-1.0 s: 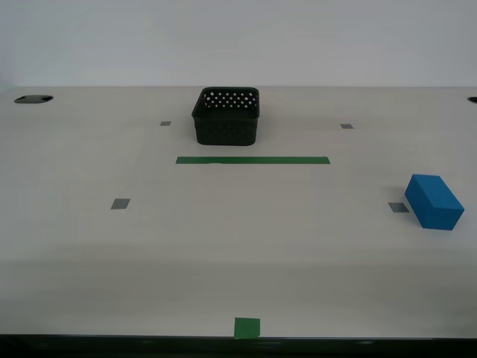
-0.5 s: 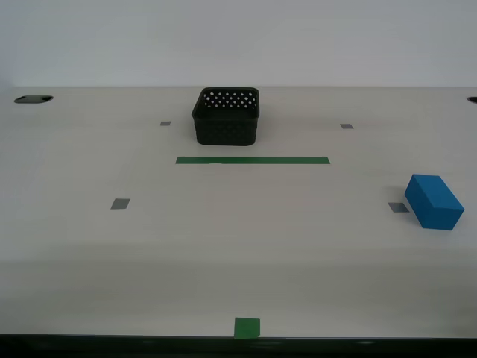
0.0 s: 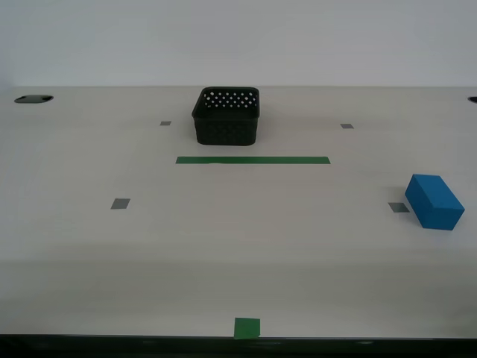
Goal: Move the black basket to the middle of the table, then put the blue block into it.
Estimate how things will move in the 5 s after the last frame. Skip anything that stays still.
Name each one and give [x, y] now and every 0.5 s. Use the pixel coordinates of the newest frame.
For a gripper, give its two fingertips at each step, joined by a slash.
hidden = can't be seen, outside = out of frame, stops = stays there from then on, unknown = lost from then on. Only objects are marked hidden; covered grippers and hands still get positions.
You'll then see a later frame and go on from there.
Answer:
black basket: [226, 116] [226, 116] [226, 116] [226, 116] [226, 116] [226, 116] [226, 116] [230, 115] [250, 107] [255, 130] [251, 147]
left gripper: outside outside outside outside outside [186, 92]/[191, 91] [188, 115]/[199, 113] [192, 132]/[207, 130] [208, 122]/[216, 120] [211, 144]/[216, 143] [203, 147]/[211, 145]

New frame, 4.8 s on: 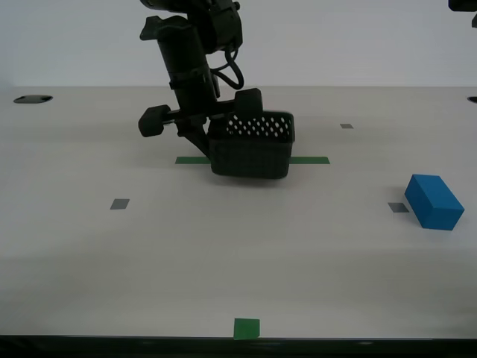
black basket: [250, 144] [251, 151] [252, 155] stops
blue block: [434, 202] [434, 202] [434, 202] [434, 202] [434, 202] [434, 190] [355, 72] [257, 115] [252, 136] [245, 152] [245, 152]
left gripper: [209, 158]/[214, 157] [192, 129]/[206, 126] [176, 104]/[194, 100] [169, 92]/[182, 89] [168, 90]/[181, 87] [166, 89]/[180, 87] [162, 89]/[175, 86] [154, 92]/[167, 91] [148, 92]/[162, 90] [146, 94]/[160, 92] [145, 93]/[158, 92]
right gripper: outside outside [453, 146]/[476, 153] [435, 169]/[472, 176] [415, 207]/[464, 215] [416, 201]/[450, 200] [341, 87]/[373, 80] [247, 129]/[272, 121] [244, 126]/[266, 122] [271, 121]/[304, 112] [347, 107]/[383, 104]

